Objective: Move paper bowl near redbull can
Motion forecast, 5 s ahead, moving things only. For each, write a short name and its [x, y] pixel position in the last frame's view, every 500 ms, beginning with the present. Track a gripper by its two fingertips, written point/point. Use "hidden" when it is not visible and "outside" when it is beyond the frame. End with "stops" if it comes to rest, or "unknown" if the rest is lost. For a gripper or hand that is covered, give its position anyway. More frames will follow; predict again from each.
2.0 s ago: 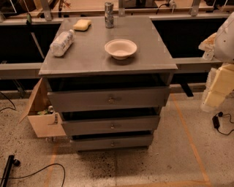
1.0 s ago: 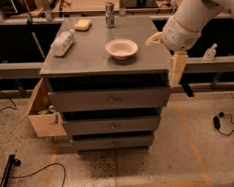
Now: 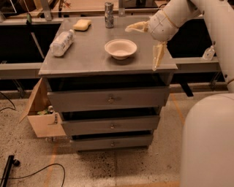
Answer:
white paper bowl: [121, 49] [121, 49] [121, 49] [121, 49] [121, 49] [121, 49] [121, 49] [121, 49] [120, 49] [120, 46] [120, 38]
robot gripper: [125, 30]/[154, 70] [127, 24]/[154, 65] [131, 17]/[155, 62] [135, 15]/[154, 59] [138, 24]/[149, 54] [140, 32]/[145, 51] [139, 34]/[144, 54] [133, 38]/[138, 57] [130, 43]/[134, 56] [128, 44]/[131, 53] [128, 39]/[130, 46]

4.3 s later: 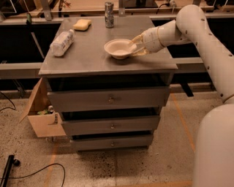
white paper bowl: [120, 49] [120, 41] [119, 33] [118, 27] [116, 25] [114, 23] [112, 23] [111, 23] [112, 21] stops
robot gripper: [129, 45]/[131, 55] [128, 40]/[130, 48] [127, 35]/[129, 41] [126, 31]/[127, 36] [122, 28]/[124, 33] [119, 25]/[120, 30] [117, 25]/[118, 30] [116, 26]/[117, 31] [116, 23]/[117, 28] stops

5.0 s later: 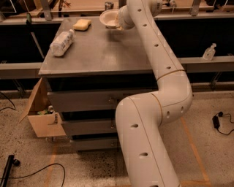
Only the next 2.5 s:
white paper bowl: [112, 19] [111, 20] [111, 22] [111, 26] [111, 28] [111, 28]
robot gripper: [115, 22]/[116, 27] [114, 24]/[115, 29] [114, 25]/[115, 30] [112, 23]/[114, 33] [107, 11]/[116, 41] [113, 3]/[120, 40]

